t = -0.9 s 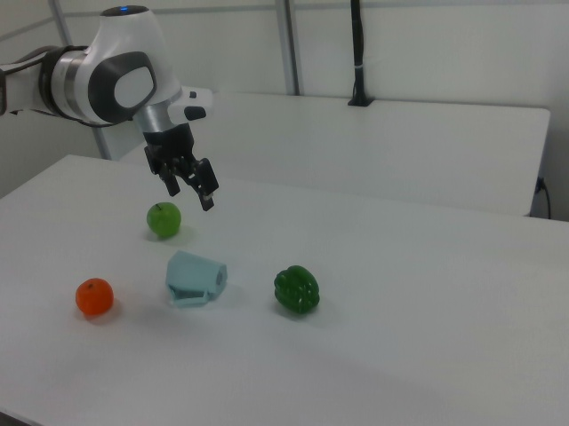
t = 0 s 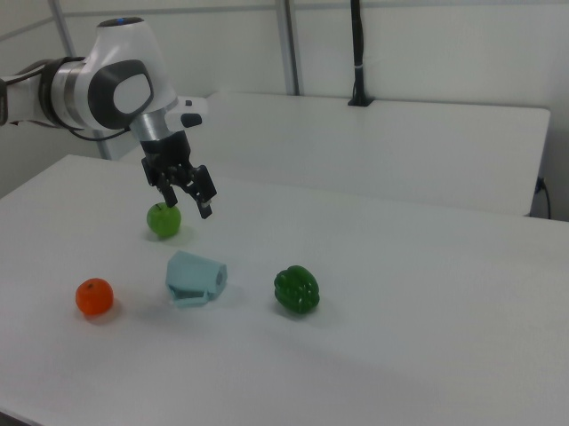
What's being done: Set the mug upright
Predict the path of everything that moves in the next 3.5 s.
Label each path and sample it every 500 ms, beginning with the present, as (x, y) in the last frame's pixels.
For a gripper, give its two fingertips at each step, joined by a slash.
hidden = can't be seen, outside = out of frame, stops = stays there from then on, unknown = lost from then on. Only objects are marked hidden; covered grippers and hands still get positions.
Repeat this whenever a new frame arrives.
light blue mug: (195, 278) (195, 278) (195, 278) (191, 273) (189, 268) (187, 263) stops
robot gripper: (172, 206)/(207, 217) (174, 236)/(204, 236) (175, 266)/(201, 255) (187, 262)/(202, 257) (188, 255)/(206, 255) (184, 250)/(210, 254) (182, 236)/(214, 245) (183, 209)/(214, 220)

